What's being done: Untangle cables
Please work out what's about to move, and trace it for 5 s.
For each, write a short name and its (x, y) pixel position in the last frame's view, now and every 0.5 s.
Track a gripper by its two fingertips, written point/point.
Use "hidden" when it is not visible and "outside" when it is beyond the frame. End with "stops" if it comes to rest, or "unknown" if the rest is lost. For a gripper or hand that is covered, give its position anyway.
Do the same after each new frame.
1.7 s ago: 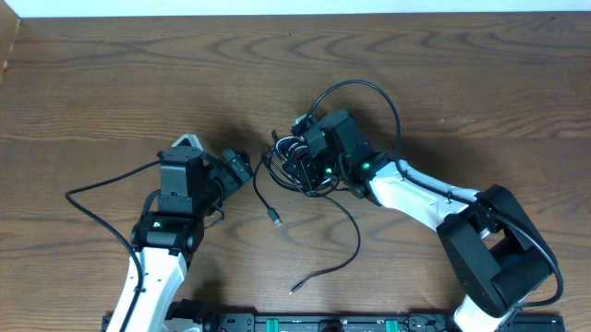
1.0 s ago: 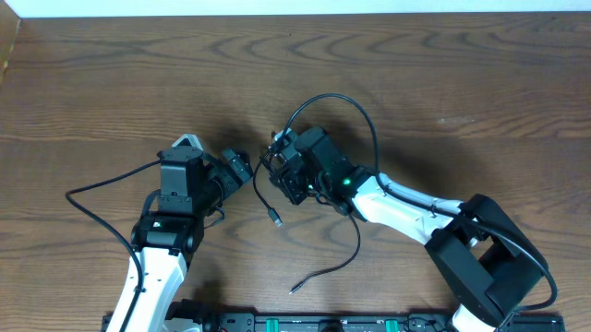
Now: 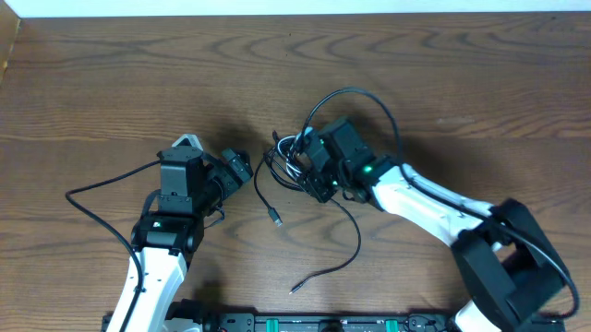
black cable: (305, 186) (305, 186) (305, 186) (306, 187) (308, 188) (308, 189) (308, 189) (308, 191) (306, 203) (305, 207) (305, 207)
white cable: (302, 160) (302, 160) (302, 161) (305, 164) (311, 169) (313, 172) (313, 172) (312, 175) (306, 197) (303, 206) (303, 206)
robot's right gripper: (300, 181)/(309, 172) (309, 184)/(317, 172) (310, 187)/(317, 176) (315, 181)/(315, 181) (314, 163)/(314, 163) (327, 151)/(335, 144) (310, 207)/(323, 190) (313, 207)/(313, 207) (321, 128)/(321, 128) (327, 161)/(333, 154) (352, 161)/(371, 150)

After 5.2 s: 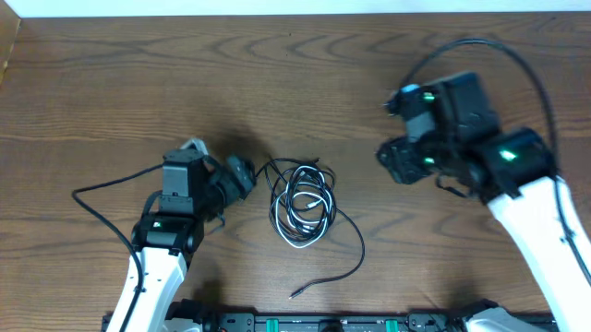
black cable: (305, 207) (305, 207) (308, 202) (318, 179) (313, 181) (312, 182) (311, 181) (310, 180) stops
white cable: (303, 206) (303, 205) (307, 197) (321, 165) (315, 169) (314, 170) (312, 168) (310, 166) (309, 163) (309, 159) (309, 157)
robot's left gripper: (221, 188)/(254, 167) (255, 190)/(296, 194) (285, 181)/(294, 182) (288, 157)/(311, 145) (266, 150)/(305, 141) (247, 155)/(289, 149) (245, 166)/(286, 159) (244, 170)/(285, 163) stops
robot's right gripper: (380, 156)/(406, 144) (389, 143)/(423, 132) (389, 145)/(423, 134) (389, 153)/(426, 143) (369, 164)/(404, 151) (347, 178)/(357, 181) (311, 199)/(322, 208) (300, 190)/(309, 203) (306, 181)/(316, 199) (309, 174)/(318, 192) (316, 157)/(326, 179)

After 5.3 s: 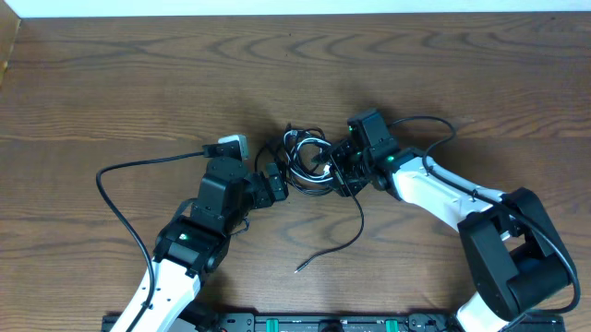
black cable: (309, 176) (310, 173) (310, 171) (313, 169) (324, 170) (336, 175) (343, 183) (349, 193) (338, 177) (343, 188) (331, 185)
white cable: (308, 157) (309, 148) (308, 143) (310, 138) (327, 132) (343, 129) (352, 130) (358, 142) (339, 121) (352, 133) (356, 125)
robot's left gripper: (243, 172)/(285, 165) (243, 172)/(285, 165) (243, 172)/(285, 165) (243, 172)/(285, 165) (244, 169)/(286, 162) (246, 172)/(286, 163) (247, 175)/(286, 162) (253, 173)/(291, 161) (283, 175)/(312, 155) (296, 174)/(323, 155) (292, 170)/(294, 169)
robot's right gripper: (315, 160)/(326, 180) (321, 156)/(324, 160) (312, 150)/(312, 150) (320, 130)/(320, 130) (322, 131)/(322, 131) (344, 117)/(344, 117) (339, 104)/(339, 104) (343, 91)/(343, 91) (330, 92)/(330, 92) (342, 123)/(342, 121) (386, 72)/(387, 71)

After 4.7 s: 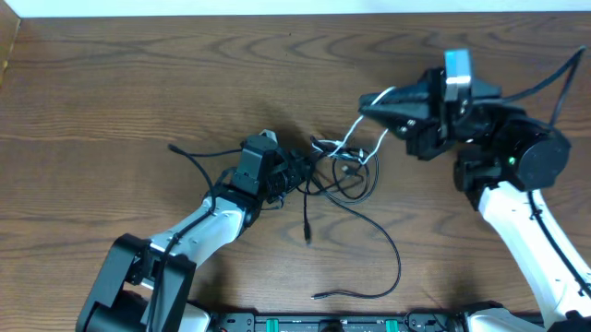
black cable: (344, 192) (322, 181) (267, 194) (272, 181) (272, 180) (272, 180) (272, 180) (271, 180) (270, 180) (275, 178) (284, 176)
white cable: (357, 137) (356, 116) (284, 159) (290, 151) (290, 150) (290, 150) (288, 150) (286, 150) (287, 148) (305, 149) (324, 149)
robot's left gripper: (295, 174)/(314, 161) (269, 162)/(270, 161) (240, 145)/(241, 144) (254, 127)/(255, 126) (255, 125)/(256, 125) (255, 125)/(256, 125) (255, 125)/(256, 125) (255, 125)/(256, 125) (252, 126)/(253, 125) (251, 128)/(252, 127) (270, 109)/(271, 108)
robot's right gripper: (364, 107)/(364, 105) (401, 66)/(401, 66) (461, 94)/(464, 95) (385, 127)/(400, 131) (321, 165)/(340, 168) (311, 164)/(329, 185) (301, 164)/(311, 183) (308, 173)/(308, 173) (316, 160)/(316, 160) (365, 156)/(365, 156) (383, 157)/(383, 157)

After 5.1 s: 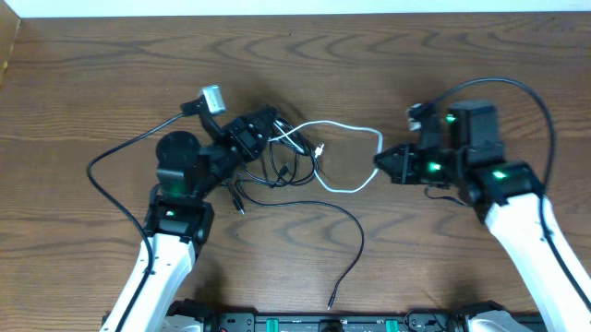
black cable: (286, 175) (295, 180) (300, 176) (297, 179) (291, 182) (286, 183) (285, 183) (286, 183) (287, 183) stops
white cable: (328, 149) (327, 161) (333, 171) (332, 163) (320, 160) (313, 155) (309, 154) (309, 153) (307, 147) (305, 141) (328, 153)
robot's left gripper: (279, 112)/(280, 112) (311, 114)/(312, 114) (293, 100)/(294, 101) (281, 110)/(282, 110) (273, 111)/(274, 111) (257, 114)/(258, 113) (257, 120)/(258, 119) (257, 120)/(258, 119) (257, 120)/(258, 119) (258, 125)/(258, 124) (272, 136)/(273, 136)
robot's right gripper: (371, 160)/(371, 160) (342, 164)/(342, 164) (388, 197)/(388, 197) (456, 188)/(456, 188) (382, 180)/(392, 182) (322, 198)/(344, 180) (305, 170)/(326, 158) (300, 160)/(314, 153) (305, 156)/(305, 156) (306, 138)/(306, 138) (334, 145)/(334, 145)

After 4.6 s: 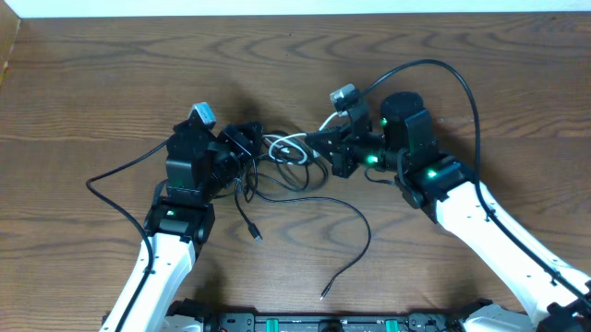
black cable: (288, 183) (290, 187) (292, 191) (293, 191) (293, 191) (293, 191) (293, 191) (293, 191) (292, 190) (292, 190) (307, 190)
white cable: (305, 140) (334, 156) (358, 170) (344, 172) (344, 172) (343, 172) (341, 171) (339, 170) (337, 169) (335, 169) (338, 158)
robot's left gripper: (259, 125)/(260, 124) (274, 143)/(275, 143) (276, 146)/(277, 146) (291, 150)/(292, 149) (276, 139)/(279, 136) (239, 164)/(260, 150) (229, 170)/(254, 153) stops
robot's right gripper: (308, 140)/(308, 140) (351, 146)/(351, 146) (440, 154)/(441, 154) (403, 127)/(427, 134) (339, 148)/(361, 146) (294, 163)/(316, 166) (273, 161)/(291, 165) (281, 153)/(298, 159) (279, 152)/(293, 159) (283, 153)/(283, 153) (300, 143)/(300, 143)

